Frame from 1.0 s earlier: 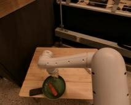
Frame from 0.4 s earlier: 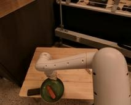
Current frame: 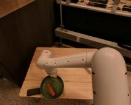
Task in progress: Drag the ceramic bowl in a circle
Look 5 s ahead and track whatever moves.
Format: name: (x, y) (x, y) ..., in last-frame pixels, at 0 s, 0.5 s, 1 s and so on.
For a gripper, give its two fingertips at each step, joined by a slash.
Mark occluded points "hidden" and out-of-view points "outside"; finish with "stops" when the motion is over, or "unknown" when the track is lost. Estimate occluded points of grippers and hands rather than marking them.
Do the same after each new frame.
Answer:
green ceramic bowl: (52, 88) (52, 88) (52, 85) (53, 79) (57, 76) (62, 76) (67, 75) (71, 75) (74, 80) (70, 83) (67, 86)
red sausage-shaped item: (51, 89) (50, 89) (51, 87) (51, 80) (55, 78) (60, 77) (65, 76) (70, 76) (71, 81) (68, 85) (65, 88)
robot's right gripper: (56, 75)/(56, 76) (56, 75)/(55, 76) (56, 73)/(56, 74) (56, 68)/(56, 69) (62, 67)/(62, 68) (68, 66)/(68, 67) (73, 66)/(73, 66) (77, 67)/(77, 68) (80, 72)/(79, 72) (76, 74)/(76, 75) (71, 76)/(71, 77)

